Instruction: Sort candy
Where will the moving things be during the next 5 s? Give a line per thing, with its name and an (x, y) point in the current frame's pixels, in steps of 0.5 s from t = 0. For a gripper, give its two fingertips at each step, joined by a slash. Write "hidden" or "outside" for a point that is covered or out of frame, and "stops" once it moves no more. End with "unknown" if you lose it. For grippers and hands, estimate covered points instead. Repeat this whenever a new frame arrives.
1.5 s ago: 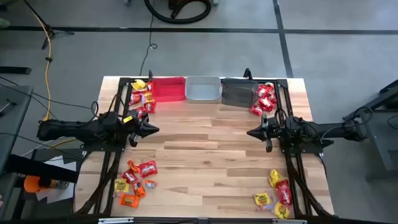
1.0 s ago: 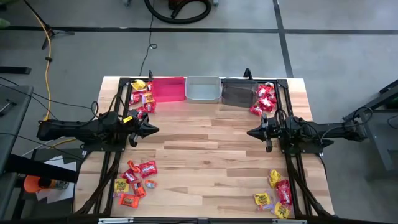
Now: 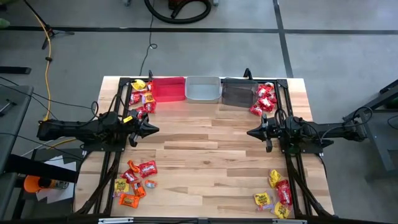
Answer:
robot's left gripper: (159, 131)/(159, 131) (159, 131)/(159, 131) (159, 131)/(159, 131) (159, 131)/(159, 131) (159, 131)/(159, 131) (159, 131)/(159, 131) (159, 131)/(159, 131) (159, 131)/(159, 131) (159, 131)/(159, 131) (160, 128)/(160, 128) (165, 117)/(165, 118)
robot's right gripper: (247, 133)/(247, 133) (247, 133)/(247, 133) (247, 133)/(247, 133) (247, 133)/(247, 133) (247, 133)/(247, 133) (247, 133)/(247, 133) (250, 125)/(250, 125) (254, 111)/(254, 111) (257, 105)/(257, 105) (238, 100)/(238, 100) (232, 114)/(233, 113)

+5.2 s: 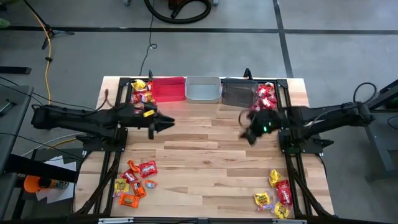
yellow candy packet: (274, 178) (274, 178) (274, 178) hidden (210, 97) hidden (208, 92) stops
robot's left gripper: (175, 121)/(175, 124) (183, 121)/(183, 126) (183, 121)/(183, 126) (174, 102)/(173, 107) (173, 101)/(172, 106) (174, 105)/(173, 110) (172, 102)/(174, 106) (143, 94)/(150, 97) (152, 97)/(158, 99) (142, 96)/(146, 102) (141, 96)/(145, 102)
robot's right gripper: (239, 139)/(241, 137) (264, 172)/(271, 168) (270, 174)/(276, 171) (246, 160)/(246, 160) (211, 92)/(211, 92) (202, 82)/(205, 80) (200, 82)/(207, 76) (229, 87)/(236, 80) (235, 96)/(241, 90) (231, 92)/(237, 86) (230, 91)/(236, 86)

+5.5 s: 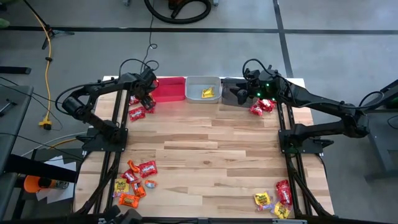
yellow candy packet: (147, 98) (148, 98) (148, 97) (146, 90) (176, 82) (187, 93) (194, 94) (201, 95) stops
robot's left gripper: (142, 97)/(145, 101) (141, 103)/(144, 107) (143, 101)/(143, 101) (143, 95)/(143, 95) (177, 89)/(177, 89) (189, 100)/(189, 100) (204, 90)/(204, 90) (196, 90)/(198, 93) (191, 80)/(194, 85) (181, 95)/(181, 100) (180, 95)/(180, 101)
robot's right gripper: (230, 89)/(236, 85) (230, 89)/(236, 84) (230, 89)/(236, 84) (230, 89)/(236, 84) (226, 87)/(230, 82) (222, 95)/(223, 85) (222, 92)/(224, 83) (223, 88)/(226, 79) (223, 86)/(226, 78) (223, 92)/(225, 84) (227, 130)/(227, 127)

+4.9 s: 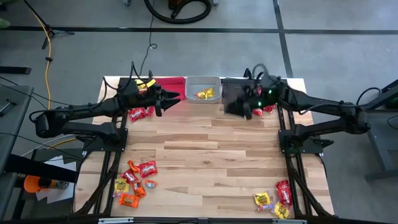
yellow Sour Patch packet: (263, 201) (263, 201) hidden hidden (233, 162) (209, 133) (199, 116) (202, 96) (201, 88) (200, 90) (200, 91)
robot's left gripper: (180, 95)/(180, 100) (180, 95)/(180, 101) (180, 95)/(180, 101) (182, 103)/(181, 106) (177, 102)/(172, 107) (182, 107)/(180, 116) (182, 104)/(181, 113) (181, 100)/(182, 108) (181, 98)/(182, 107) (181, 100)/(182, 108) (181, 103)/(182, 110)
robot's right gripper: (224, 114)/(224, 109) (252, 186)/(259, 181) (262, 201)/(269, 194) (261, 195)/(264, 190) (241, 165)/(241, 165) (197, 120)/(197, 120) (198, 116)/(198, 116) (206, 84)/(206, 84) (202, 82)/(205, 81) (201, 85)/(207, 79) (214, 113)/(217, 107)

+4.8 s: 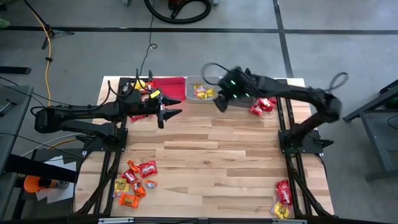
yellow Sour Patch packet: (121, 187) (121, 187) (121, 187) (121, 187) (121, 187) (121, 187) (123, 187) (137, 175) (160, 149) (181, 120) (192, 101)
robot's left gripper: (181, 103)/(182, 110) (181, 103)/(182, 111) (163, 136)/(164, 144) (121, 174)/(125, 183) (120, 180)/(122, 188) (121, 179)/(122, 187) (122, 182)/(122, 182) (131, 173)/(131, 173) (167, 135)/(167, 135) (184, 103)/(184, 103) (187, 106)/(187, 106)
robot's right gripper: (213, 101)/(218, 94) (212, 118)/(214, 110) (213, 113)/(215, 106) (214, 110)/(217, 103) (214, 109)/(217, 102) (214, 110)/(217, 103) (215, 110)/(218, 104) (215, 111)/(218, 104) (213, 107)/(214, 99) stops

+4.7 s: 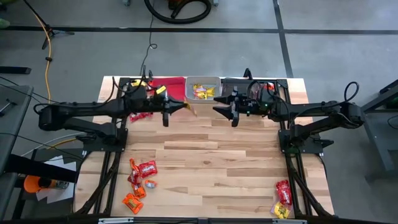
yellow Sour Patch packet: (190, 108) (194, 96) (197, 83) (202, 84) (205, 87) stops
robot's left gripper: (187, 105)/(187, 105) (187, 106)/(187, 106) (194, 82)/(194, 82) (198, 79)/(199, 82) (195, 83)/(198, 88) (182, 103)/(182, 109) stops
robot's right gripper: (213, 107)/(213, 99) (213, 107)/(214, 99) (214, 102)/(215, 94) (214, 100)/(216, 91) (215, 95)/(217, 87) (214, 100)/(215, 92) (213, 114)/(212, 107) (250, 189)/(254, 185) (275, 216)/(283, 211) (273, 212)/(280, 206) (275, 209)/(276, 209)

